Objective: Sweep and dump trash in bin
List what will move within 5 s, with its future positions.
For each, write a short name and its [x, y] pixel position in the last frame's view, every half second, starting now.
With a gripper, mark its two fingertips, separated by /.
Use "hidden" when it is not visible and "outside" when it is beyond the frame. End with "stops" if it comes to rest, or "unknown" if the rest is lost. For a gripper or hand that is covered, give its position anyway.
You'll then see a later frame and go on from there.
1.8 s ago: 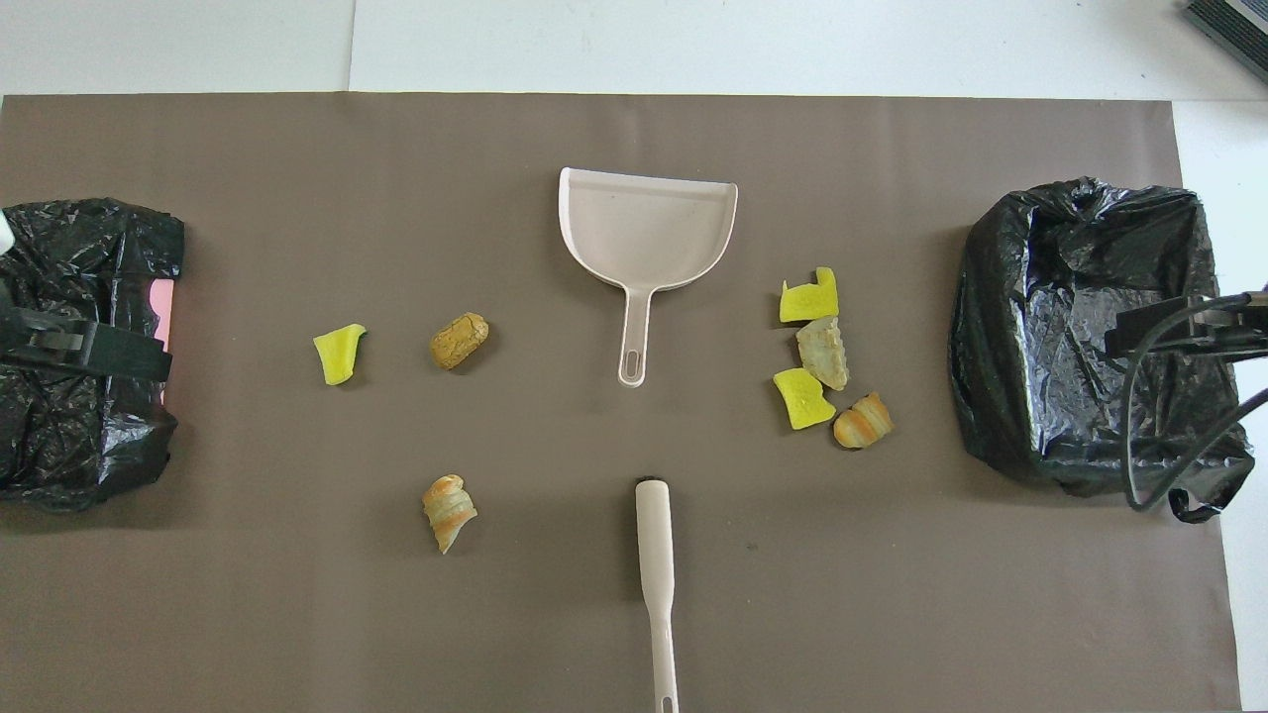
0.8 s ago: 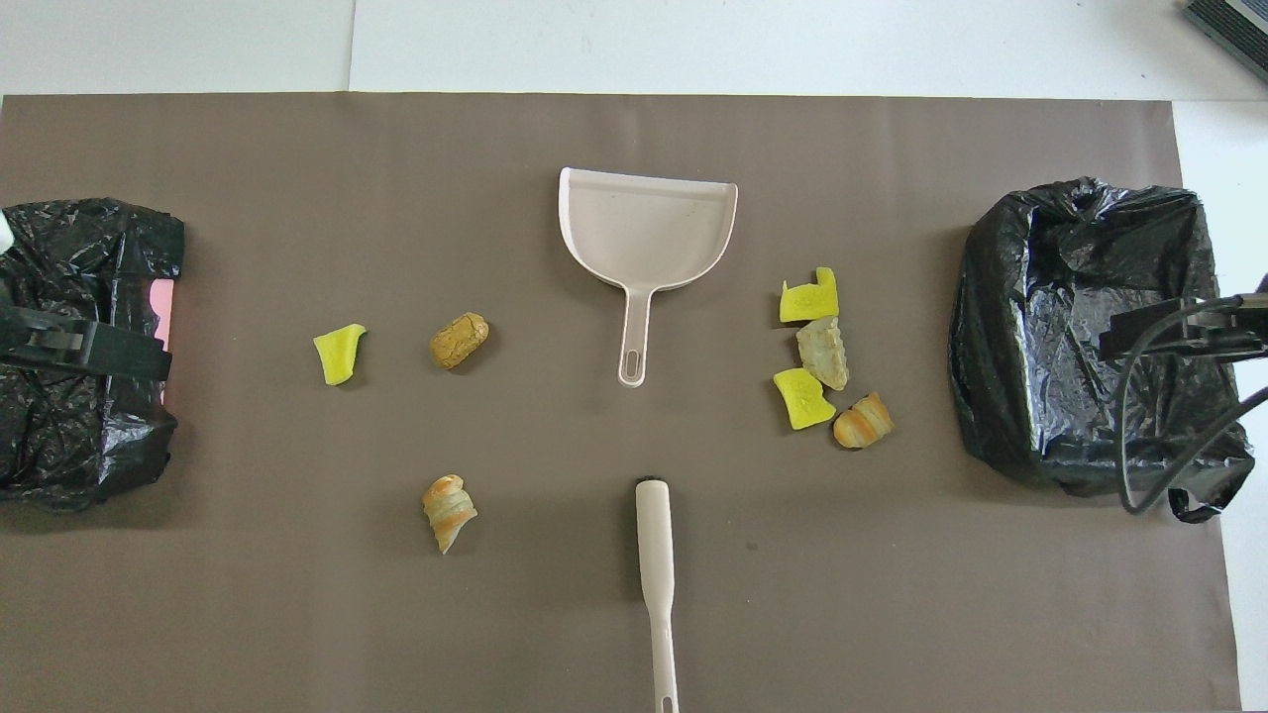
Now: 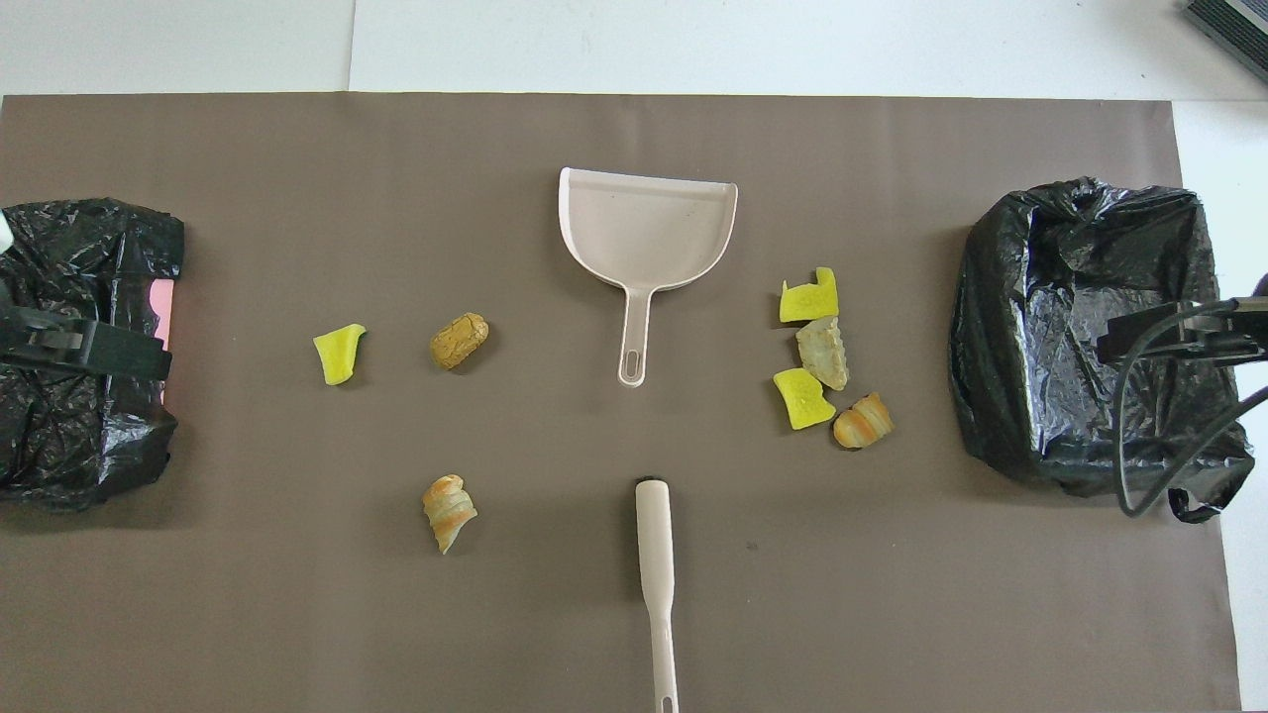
beige dustpan: [646, 254] [646, 254] [646, 254] [646, 254] [646, 254] [646, 254] [646, 254] [646, 254] [646, 255] [685, 233] [741, 220]
beige hand brush: [658, 594] [658, 594] [658, 594] [658, 594] [658, 594] [658, 594] [658, 594] [658, 594] [658, 594] [655, 589] [635, 563]
robot's left gripper: [158, 364]/[42, 351] [158, 364]/[42, 351] [164, 365]/[48, 351] [177, 367]/[61, 351] [253, 383]/[140, 357] [485, 488]/[379, 459] [638, 627]/[544, 602] [701, 694]/[620, 674] [702, 677]/[631, 664] [679, 671]/[649, 666] [652, 638]/[629, 637]
robot's right gripper: [1215, 352]/[1106, 349] [1216, 352]/[1108, 349] [1212, 361]/[1104, 358] [1090, 338]/[994, 334] [856, 314]/[778, 303] [763, 291]/[688, 272] [667, 303]/[596, 285] [669, 321]/[599, 306] [660, 330]/[618, 322] [672, 318]/[647, 319] [839, 289]/[817, 303]

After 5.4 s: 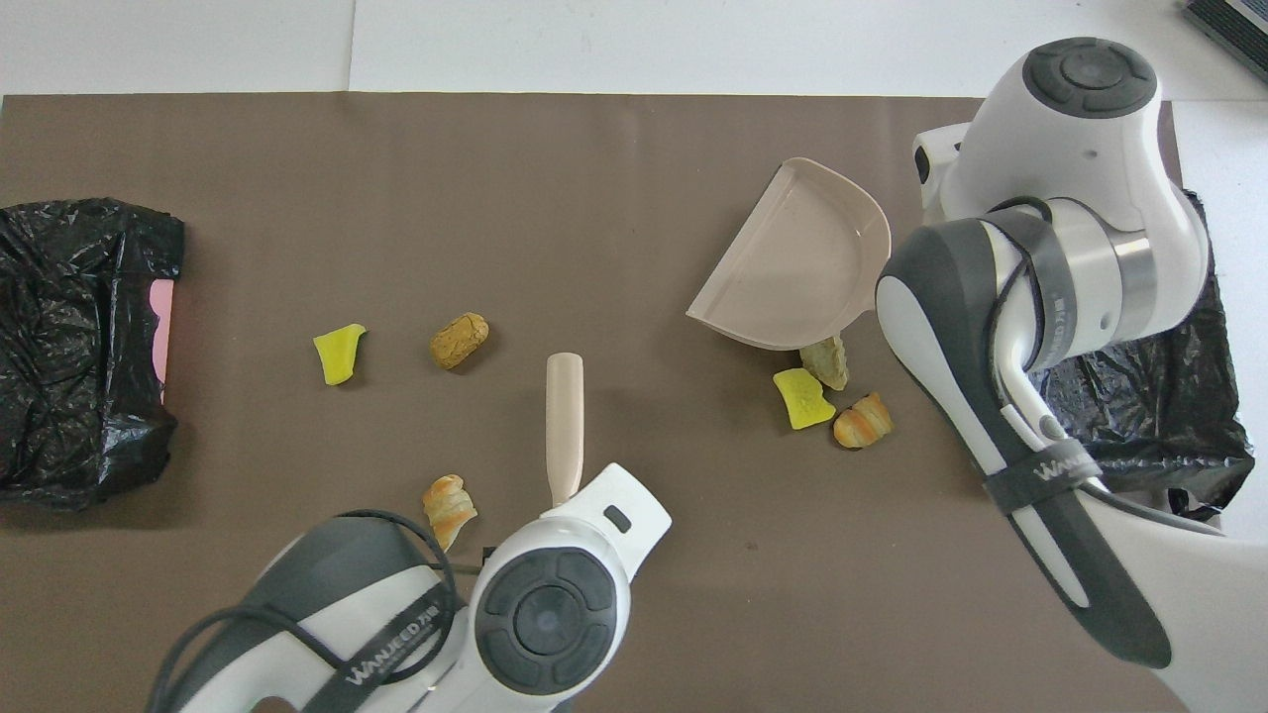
beige dustpan: [812, 263] [743, 343] [684, 368] [638, 383] [616, 387] [608, 386] [606, 386] [608, 386] [608, 389] [607, 390] [611, 399]
beige hand brush: [565, 475] [407, 400] [274, 354] [246, 362] [299, 379] [379, 393] [460, 419] [507, 443] [492, 455] [440, 506] [422, 583]
yellow sponge wedge: [339, 353] [339, 353] [339, 353] [339, 353] [366, 360] [430, 377] [502, 396] [539, 411] [544, 416] [545, 416] [551, 430]
brown nugget: [460, 341] [460, 341] [460, 341] [460, 341] [460, 341] [479, 343] [528, 350] [568, 356] [569, 358] [569, 358] [569, 371]
robot's left gripper: [581, 552]/[556, 552] [411, 465]/[385, 465] [260, 412]/[234, 411] [239, 423]/[216, 423] [283, 434]/[261, 433] [378, 450]/[357, 446] [462, 480]/[441, 474] [503, 504]/[481, 499] [501, 511]/[478, 508] [464, 564]/[439, 571] [467, 626]/[447, 643]
robot's right gripper: [922, 303]/[908, 325] [878, 342]/[874, 368] [779, 360]/[775, 387] [737, 384]/[735, 410] [709, 385]/[706, 410] stops

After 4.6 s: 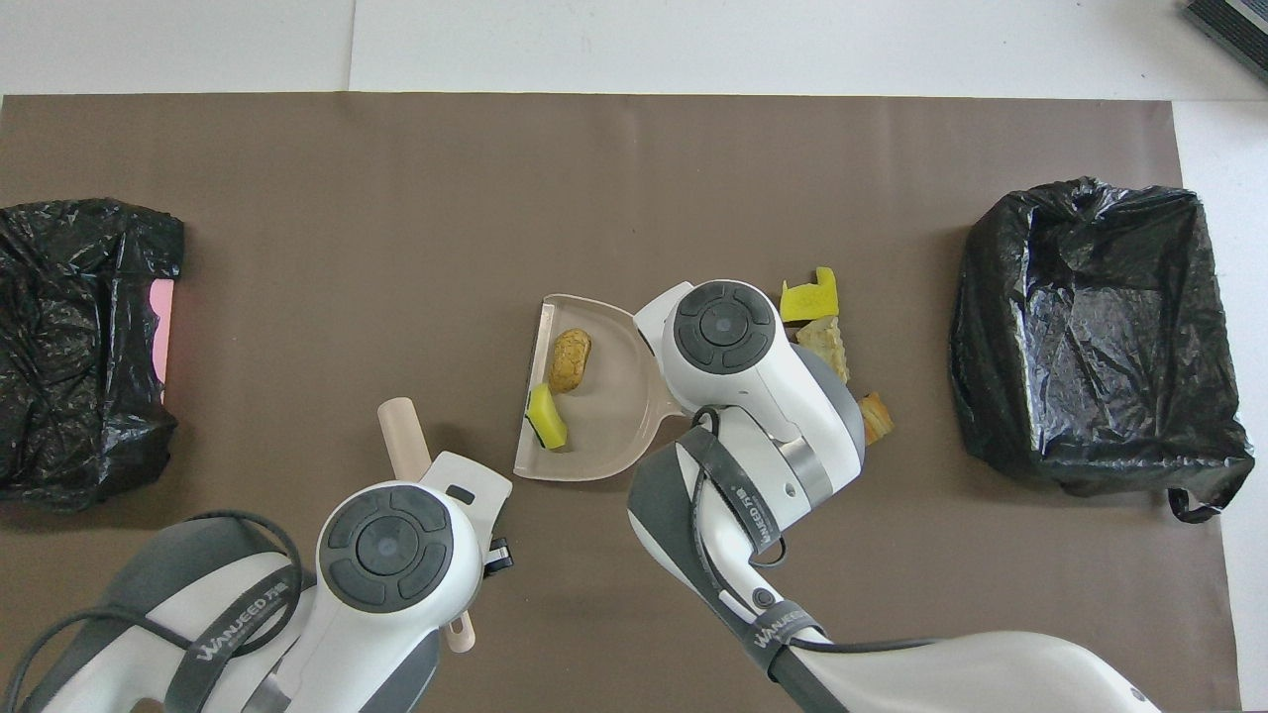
beige dustpan: [606, 390] [612, 402] [615, 408] [620, 413] [622, 414] [622, 414] [622, 413] [622, 413] [624, 410] [715, 397] [948, 362]
beige hand brush: [428, 519] [420, 600] [457, 576] [495, 513] [535, 483] [570, 500] [563, 519] [524, 514] [488, 490] [486, 493] [552, 556]
yellow sponge wedge: [545, 416] [553, 433] [556, 440] [559, 440] [574, 448] [599, 454] [603, 460] [597, 465] [600, 462] [698, 454] [916, 425]
brown nugget: [569, 358] [569, 374] [572, 379] [576, 383] [578, 384] [602, 380] [618, 375] [618, 375] [620, 371] [722, 354] [956, 316]
pointed croissant piece: hidden [448, 511] [448, 498] [464, 437] [513, 389] [561, 374] [576, 370] [575, 370] [578, 367] [675, 350] [900, 307]
robot's left gripper: [460, 576]/[436, 586] [475, 639]/[456, 657] [524, 616]/[510, 636] [553, 513]/[540, 533] [580, 513]/[562, 527] [611, 547]/[589, 555] [586, 589]/[562, 591] [536, 574]/[511, 575] [507, 551]/[482, 554] [504, 553]/[479, 556] [572, 623]/[548, 627]
robot's right gripper: [707, 393]/[703, 417] [711, 394]/[709, 418] [715, 397]/[714, 422] [716, 398]/[715, 423] [717, 414]/[714, 439] [717, 415]/[713, 440] [716, 414]/[712, 439] [717, 415]/[714, 440] [718, 413]/[714, 437] [832, 399]/[828, 426] [1093, 386]/[1087, 417]

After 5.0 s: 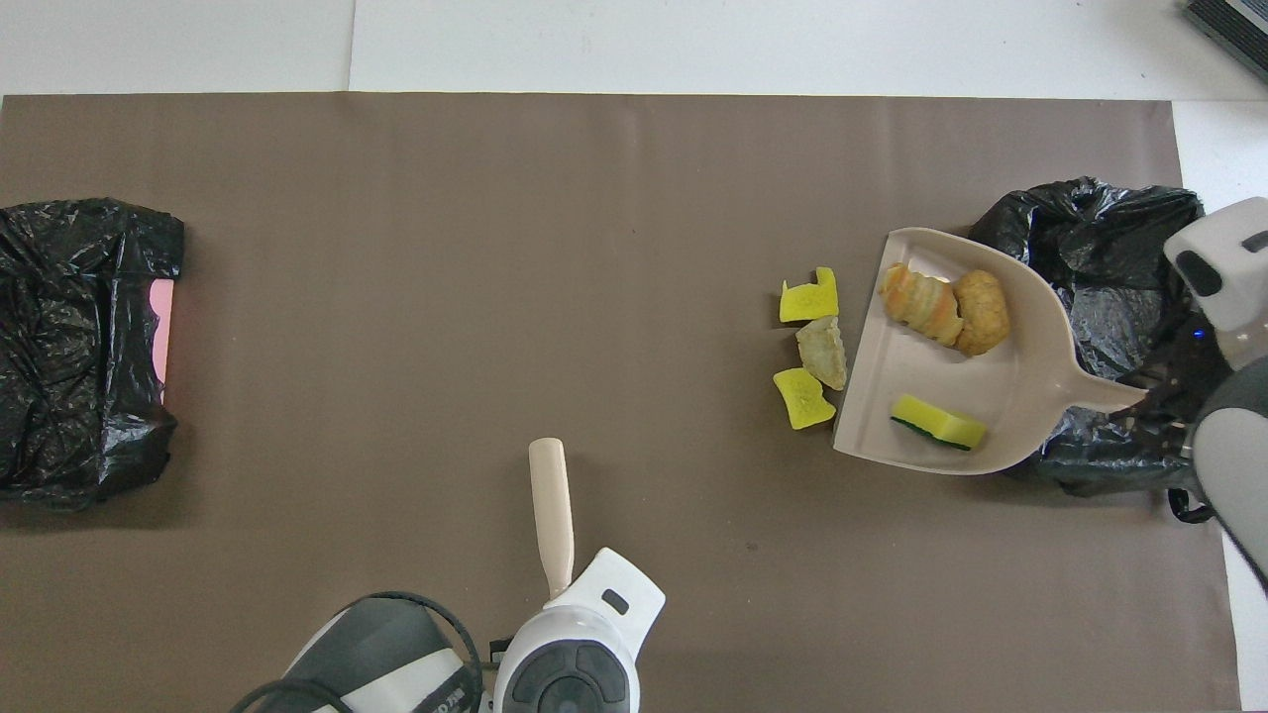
beige dustpan: [971, 358] [1121, 330] [1215, 326] [1222, 345] [1247, 313] [1226, 240] [1006, 189] [777, 225] [627, 279] [589, 307] [586, 311]
beige hand brush: [559, 562] [581, 594] [595, 614] [595, 614] [599, 608] stops
yellow sponge wedge: [937, 422] [1090, 395] [1194, 387] [1206, 404] [1163, 418] [1161, 416] hidden [1161, 414] stops
brown nugget: [979, 313] [1127, 283] [1189, 281] [1091, 317] [1125, 299] stops
pointed croissant piece: [921, 303] [1063, 286] [1125, 303] [1058, 370] [1056, 376] [1056, 376] [1056, 376] hidden [1056, 376] stops
robot's left gripper: [578, 630]/[554, 634] [607, 670]/[583, 673] [619, 685]/[596, 687] [614, 689]/[592, 691] [624, 678]/[591, 682] [638, 610]/[559, 620] [550, 492]/[461, 489] [362, 365]/[253, 356] [224, 338]/[101, 328] [138, 347]/[14, 330] [129, 337]/[5, 316]
robot's right gripper: [1124, 385]/[1118, 416] outside outside outside outside outside [1159, 244]/[1133, 273] [832, 331]/[804, 341] [635, 362]/[609, 361] [599, 387]/[574, 387] [624, 404]/[579, 404]

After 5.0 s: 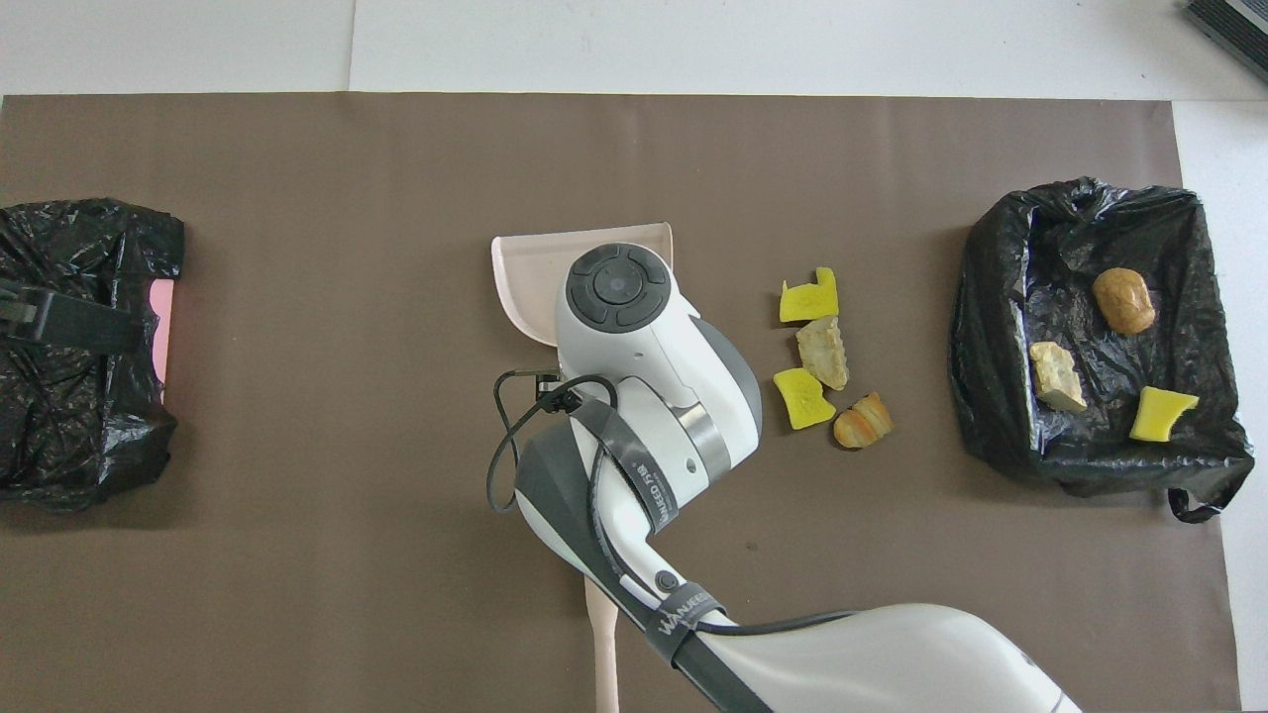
beige dustpan: [586, 311] [586, 311] [586, 311] [586, 311] [586, 311] [586, 311] [586, 311] [586, 311] [590, 307] [607, 292] [596, 309]
beige hand brush: [602, 606] [602, 606] [602, 606] [602, 606] [599, 607] [613, 592] [705, 537] [864, 462] [925, 444] [899, 460] [899, 433]
yellow sponge piece: [802, 398] [802, 398] [802, 398] [802, 398] [802, 398] [802, 398] [802, 398] [802, 398] [802, 398] [799, 396] [776, 388]
striped bread piece: [862, 422] [862, 422] [862, 422] [862, 422] [862, 422] [862, 422] [862, 422] [862, 422] [859, 423] [847, 425] [813, 426]
robot's left gripper: [129, 337]/[5, 316] [142, 352]/[17, 327] [201, 342]/[83, 312] [430, 306]/[337, 272] [571, 352]/[494, 325] [603, 389]/[531, 367] [608, 382]/[536, 364] [628, 387]/[558, 373] [608, 382]/[581, 377] [596, 376]/[572, 369] [536, 379]/[515, 364]
robot's right gripper: [629, 408]/[578, 409] [670, 550]/[584, 559] [652, 657]/[572, 669] [644, 672]/[569, 683] [614, 666]/[590, 670] [621, 647]/[600, 650] [719, 596]/[696, 598] [873, 506]/[851, 508] [965, 492]/[943, 497] [936, 504]/[914, 508] [869, 493]/[847, 495]

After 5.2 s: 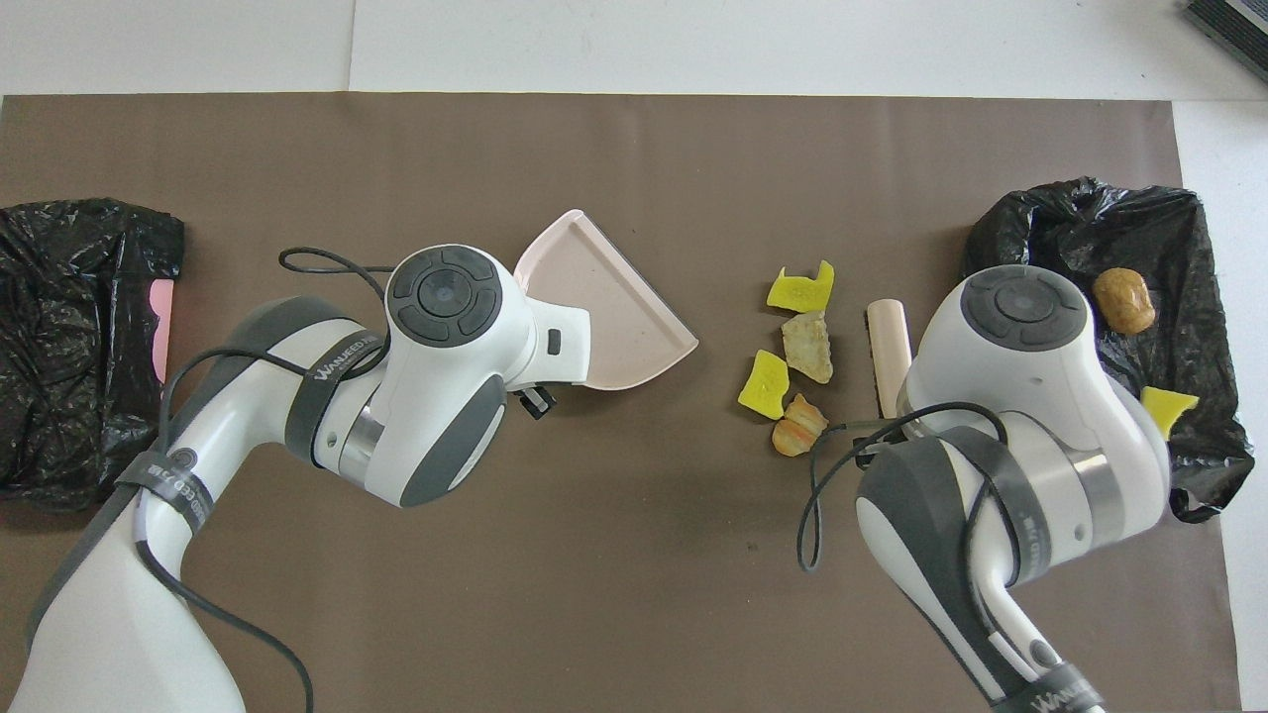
beige dustpan: [588, 319] [590, 346] [593, 368] [594, 387] [592, 391] [590, 392] [590, 392] [588, 392] [586, 392] [577, 388] [571, 384]
beige hand brush: [901, 418] [914, 412] [821, 432] [723, 438] [682, 424] [815, 372] [908, 321] [788, 370] [682, 432] [652, 442] [658, 434]
notched yellow sponge piece: [800, 289] [798, 290] [792, 273] [792, 273] [792, 273] [792, 273] [785, 279] [716, 324] [618, 380] [605, 377] [606, 372]
pale croissant piece: [806, 347] [810, 345] [766, 350] [669, 356] [595, 353] [590, 355] [590, 355] [590, 355] [585, 355] [575, 352] [567, 349]
yellow sponge piece: [765, 384] [763, 385] [733, 393] [636, 418] [598, 434] [598, 434] [598, 434] [596, 434] [591, 435] [584, 431] [583, 426]
striped bread piece: [798, 426] [798, 425] [776, 432] [701, 457] [684, 453] [688, 452] [688, 452] [688, 452] hidden hidden hidden
robot's left gripper: [522, 381]/[505, 362] [510, 390]/[499, 367] [503, 401]/[496, 376] [508, 415]/[502, 390] [506, 419]/[501, 394] [505, 420]/[500, 395] [504, 420]/[499, 395] [503, 421]/[499, 396] [501, 420]/[496, 395] [496, 417]/[491, 392] [479, 412]/[475, 387]
robot's right gripper: [918, 475]/[895, 476] [968, 448]/[945, 454] [841, 472]/[821, 477] [726, 493]/[707, 494] [668, 490]/[649, 490] [848, 434]/[825, 438] [946, 346]/[926, 354] [809, 410]/[792, 417] [689, 494]/[671, 499] [620, 497]/[599, 493] [733, 505]/[710, 506]

